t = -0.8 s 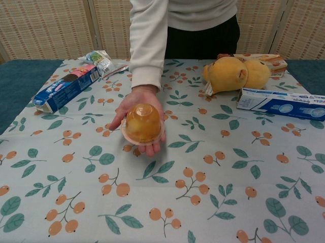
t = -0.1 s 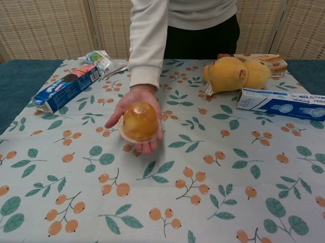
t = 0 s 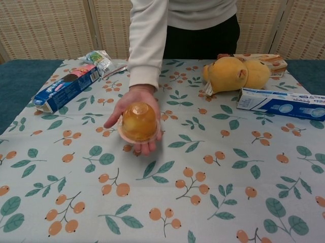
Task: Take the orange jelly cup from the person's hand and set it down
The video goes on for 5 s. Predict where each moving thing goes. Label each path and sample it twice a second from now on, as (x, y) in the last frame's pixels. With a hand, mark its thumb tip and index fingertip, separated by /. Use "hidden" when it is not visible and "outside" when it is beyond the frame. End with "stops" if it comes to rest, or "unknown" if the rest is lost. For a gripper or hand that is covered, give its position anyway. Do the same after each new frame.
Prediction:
orange jelly cup: (139, 123) (139, 125) (139, 124) (140, 123) (142, 121) (138, 113) (101, 106) (74, 124) (64, 146) stops
left silver robot hand: outside (10, 108)/(45, 53) (69, 120)/(108, 74) (113, 131)/(156, 93) (131, 136)/(167, 108) (130, 130)/(156, 107) (94, 124)/(121, 99) (67, 141)/(94, 117) (55, 161)/(86, 136) (25, 128)/(57, 79) outside
human hand on the right: (105, 127)/(138, 152) (106, 129)/(138, 153) (106, 129)/(138, 152) (107, 129)/(139, 151) (109, 128)/(141, 149) (110, 126)/(143, 145) (110, 125)/(143, 141) (108, 126)/(141, 140) (107, 127)/(143, 142) (107, 127)/(141, 143) (102, 125)/(136, 141)

